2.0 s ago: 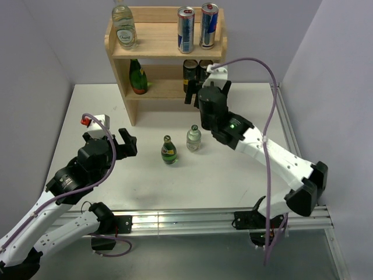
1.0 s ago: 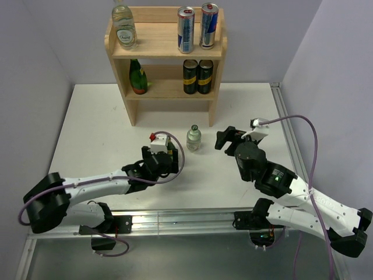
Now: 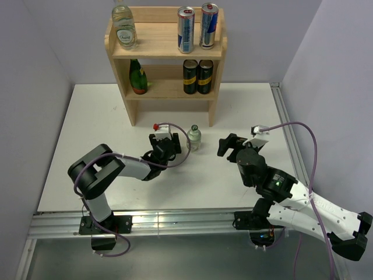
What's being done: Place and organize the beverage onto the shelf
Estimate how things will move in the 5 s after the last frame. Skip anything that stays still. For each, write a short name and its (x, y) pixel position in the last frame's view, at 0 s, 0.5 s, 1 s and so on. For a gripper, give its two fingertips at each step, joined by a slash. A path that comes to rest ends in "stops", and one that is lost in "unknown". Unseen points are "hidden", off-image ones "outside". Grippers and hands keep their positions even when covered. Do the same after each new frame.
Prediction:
green glass bottle: hidden hidden hidden (153, 86) (156, 83) (156, 80) (157, 76) (158, 74) stops
robot's left gripper: (163, 141)/(177, 140) (158, 142)/(173, 142) (154, 112)/(170, 111) (145, 84)/(162, 82) (148, 85)/(165, 84) (148, 82)/(164, 80) (147, 77)/(163, 74) (147, 74)/(162, 70) (146, 72)/(165, 66) (146, 73)/(165, 67) (142, 78)/(162, 72)
robot's right gripper: (221, 139)/(239, 143) (220, 141)/(239, 145) (220, 142)/(239, 146) (219, 143)/(238, 147) (217, 145)/(236, 148) (213, 146)/(232, 149) (210, 147)/(228, 149) (207, 149)/(225, 151) stops

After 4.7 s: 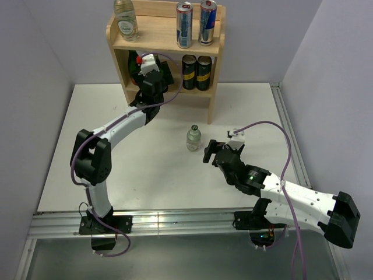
robot's left gripper: (145, 76)/(164, 70) (141, 78)/(161, 72) (147, 81)/(166, 77) (151, 77)/(166, 74) (148, 78)/(168, 73) (146, 79)/(167, 75) (147, 104)/(168, 101) (166, 152)/(184, 157) (185, 151)/(202, 157) (186, 140)/(203, 144) (185, 135)/(202, 138)
robot's right gripper: (206, 149)/(224, 151) (207, 149)/(225, 151) (210, 148)/(228, 151) (211, 149)/(229, 152) (211, 149)/(229, 152) (211, 149)/(229, 152) (212, 151)/(230, 154) (214, 151)/(232, 155) (215, 152)/(233, 156) (215, 153)/(233, 157) (213, 155)/(231, 158)

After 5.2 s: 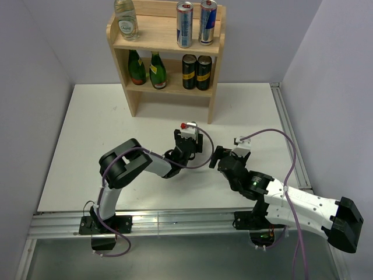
clear glass bottle: (192, 136) (187, 133) hidden (150, 30) (150, 23) (148, 20) stops
robot's left gripper: (186, 135)/(201, 138) (179, 133)/(193, 136) (170, 87)/(186, 89) (141, 34)/(161, 33) (147, 31)/(165, 31) (142, 25)/(161, 25) (139, 22)/(157, 21) (134, 18)/(159, 16) (135, 17)/(160, 15) (139, 22)/(162, 20) (138, 22)/(162, 20)

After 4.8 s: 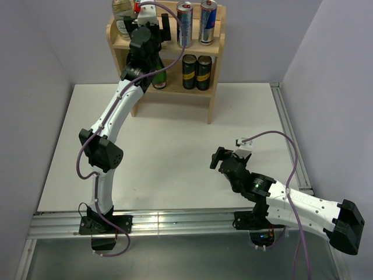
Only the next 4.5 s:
robot's left gripper: (139, 22)/(162, 20) (140, 25)/(163, 23) (140, 24)/(163, 23) (139, 33)/(162, 31) (140, 46)/(165, 44) (116, 89)/(142, 85) (91, 102)/(118, 97) (90, 107)/(116, 103) (92, 109)/(119, 106) (92, 109)/(119, 106)
robot's right gripper: (213, 155)/(231, 158) (213, 155)/(231, 158) (214, 155)/(231, 158) (214, 155)/(231, 158) (214, 156)/(231, 158) (212, 154)/(230, 156) (228, 103)/(248, 104) (217, 112)/(238, 107) (213, 114)/(234, 108) (213, 113)/(233, 107)

